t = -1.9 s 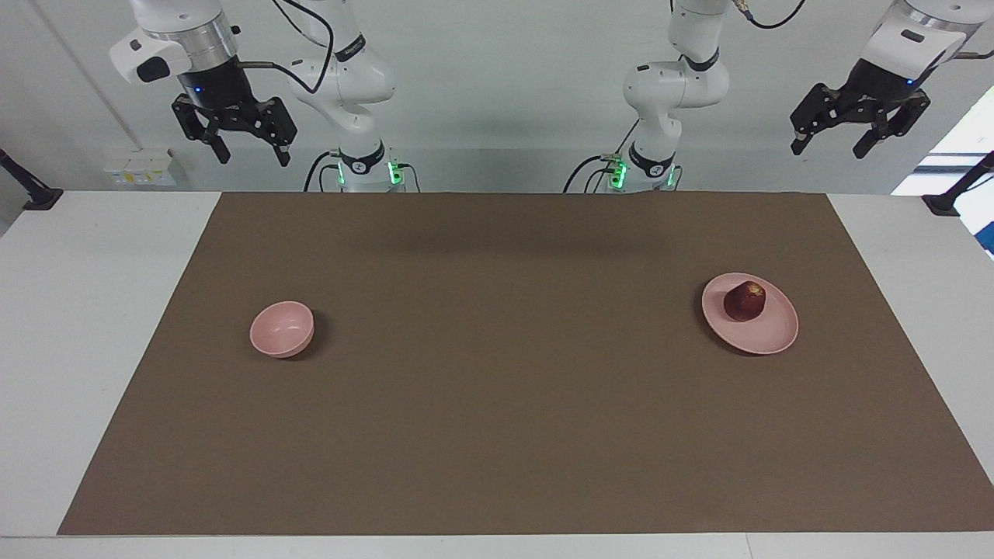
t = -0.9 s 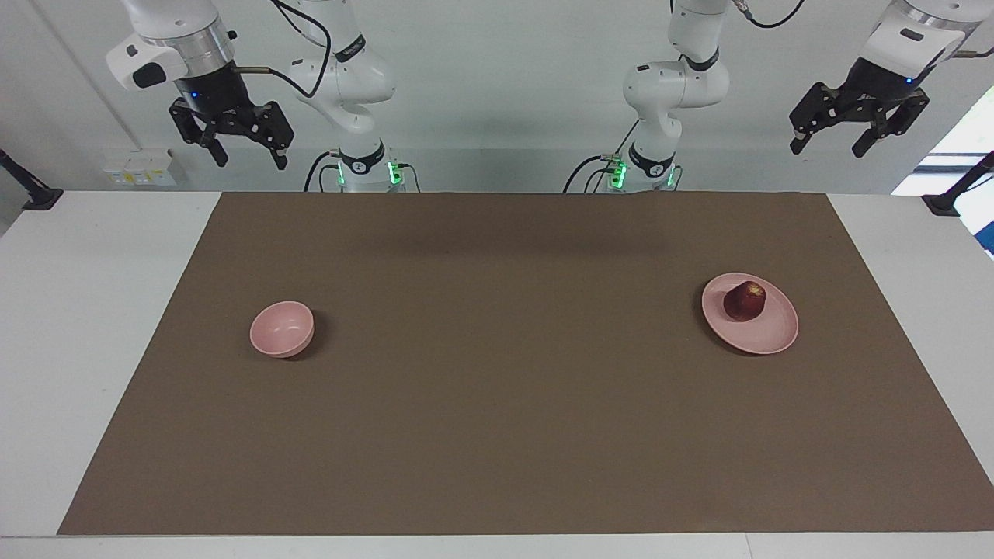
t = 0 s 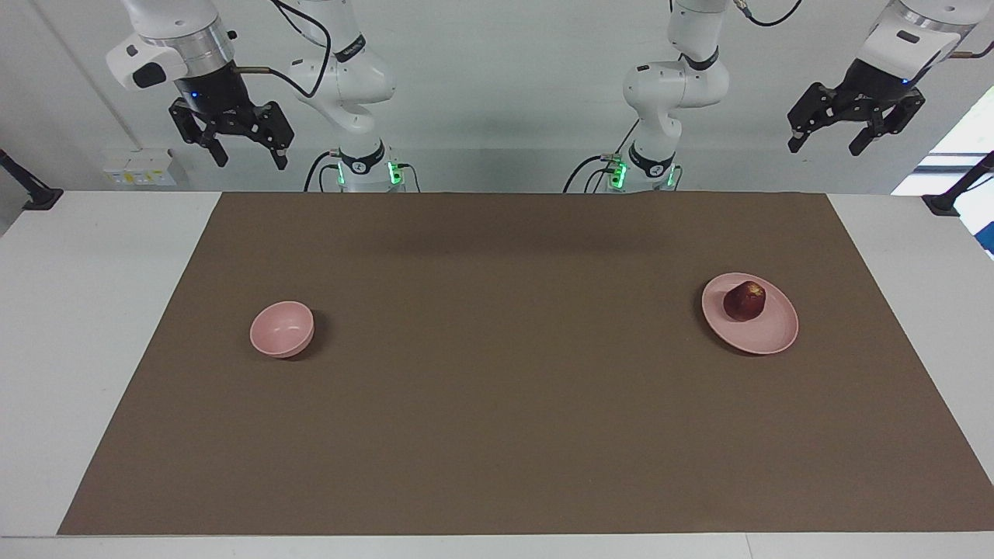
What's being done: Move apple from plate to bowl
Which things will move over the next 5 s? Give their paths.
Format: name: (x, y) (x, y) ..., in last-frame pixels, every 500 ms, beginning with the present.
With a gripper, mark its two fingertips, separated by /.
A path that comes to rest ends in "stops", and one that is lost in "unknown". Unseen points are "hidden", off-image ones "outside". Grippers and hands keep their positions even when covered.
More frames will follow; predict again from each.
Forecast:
dark red apple: (745, 301) (745, 301) (745, 301) (745, 301) (745, 301) (745, 301) (745, 300) (739, 295) (672, 274) (631, 268) (569, 260)
robot's left gripper: (792, 150)/(847, 153) (781, 182)/(835, 185) (754, 236)/(803, 241) (739, 270)/(784, 276) (742, 292)/(784, 294) (733, 303)/(773, 304) (730, 300)/(761, 302) (716, 289)/(743, 292) (656, 269)/(679, 279) (593, 251)/(610, 265) (537, 245)/(552, 261)
robot's right gripper: (226, 162)/(281, 165) (226, 162)/(281, 165) (226, 162)/(281, 165) (226, 162)/(281, 165) (226, 162)/(281, 165) (226, 162)/(281, 165) (226, 162)/(281, 165) (226, 162)/(281, 165) (231, 165)/(286, 166) (271, 195)/(318, 194) (333, 226)/(369, 230)

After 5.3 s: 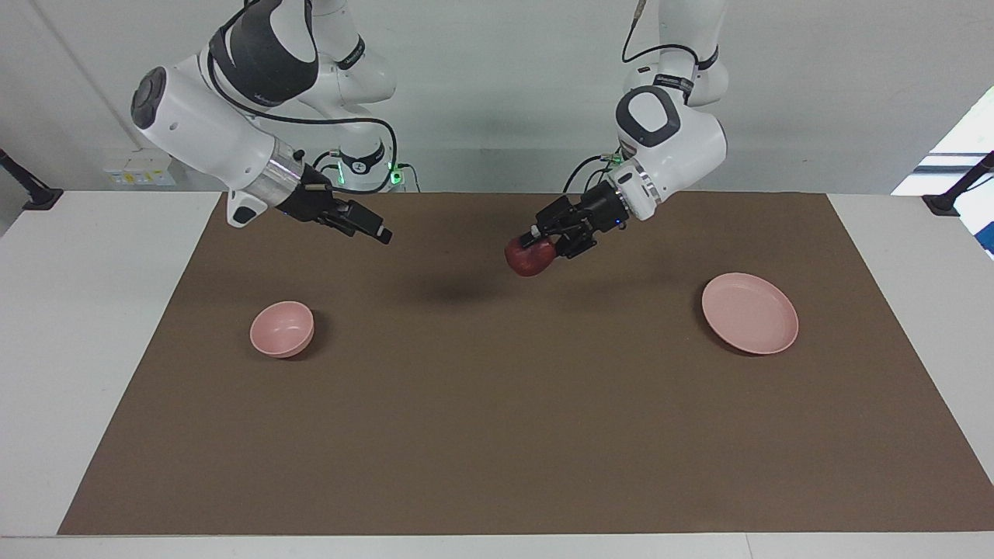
dark red apple: (530, 255) (504, 244) (499, 241) (498, 239) (497, 236) (499, 237) (500, 235) (495, 237) (474, 245) (423, 264) (344, 284)
robot's left gripper: (510, 243)/(525, 259) (497, 233)/(512, 251) (493, 230)/(509, 249) (487, 227)/(503, 246) (488, 228)/(505, 247) (490, 229)/(506, 248) (489, 228)/(506, 247) (489, 229)/(506, 248) (487, 222)/(508, 246) (503, 235)/(522, 257) (526, 255)/(548, 274)
robot's right gripper: (378, 239)/(407, 249) (413, 242)/(434, 261) (445, 227)/(465, 250) (464, 231)/(485, 256) (482, 227)/(503, 251) (488, 230)/(510, 253) (489, 233)/(511, 256) (491, 235)/(510, 255) (468, 242)/(484, 263) (410, 265)/(428, 283) (330, 288)/(358, 297)

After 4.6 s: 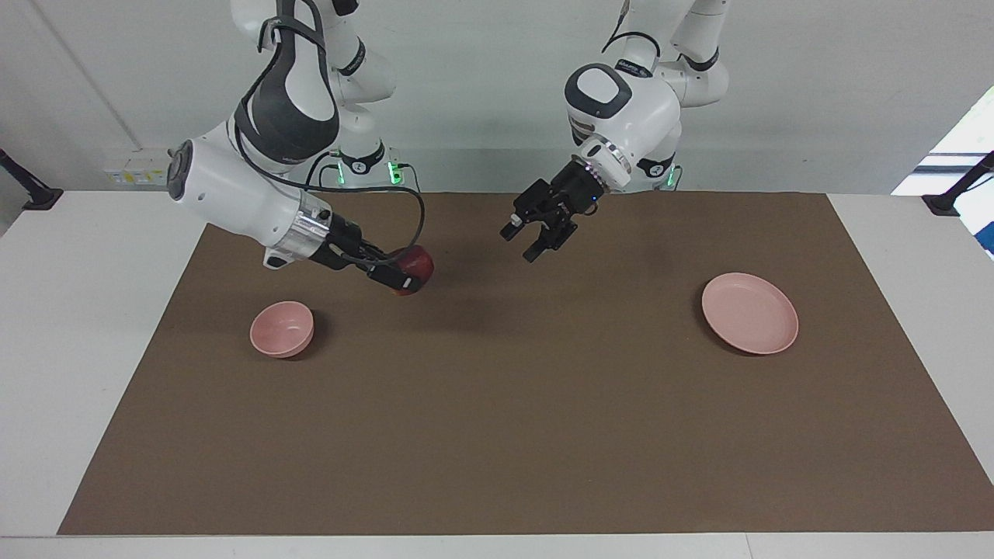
dark red apple: (410, 269) (331, 287) (300, 308) (278, 325) stops
robot's left gripper: (507, 240)/(527, 261) (528, 258)/(551, 276) (536, 267)/(563, 284) (562, 271)/(593, 289) (625, 284)/(666, 294) (716, 252)/(767, 256) (758, 179)/(814, 183) (765, 159)/(822, 163) (772, 160)/(828, 164) stops
robot's right gripper: (395, 270)/(415, 286) (316, 292)/(346, 299) (266, 328)/(303, 328) (260, 328)/(297, 324) (259, 329)/(296, 324) (261, 331)/(297, 325) stops

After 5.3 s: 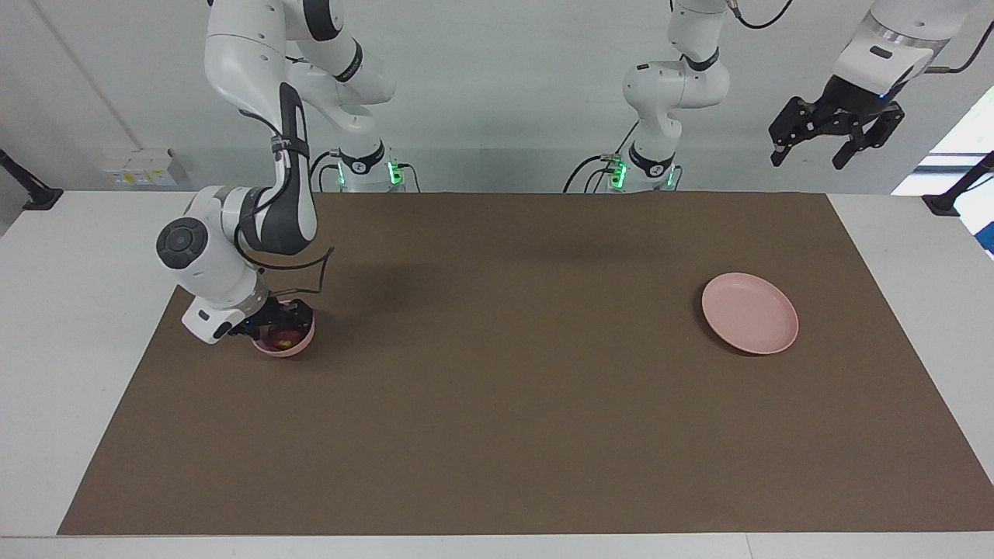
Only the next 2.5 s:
robot's right gripper: (259, 335)/(303, 328) (253, 334)/(299, 328) (272, 303)/(320, 305) (256, 238)/(309, 241) (228, 173)/(283, 175) (212, 167)/(267, 169)

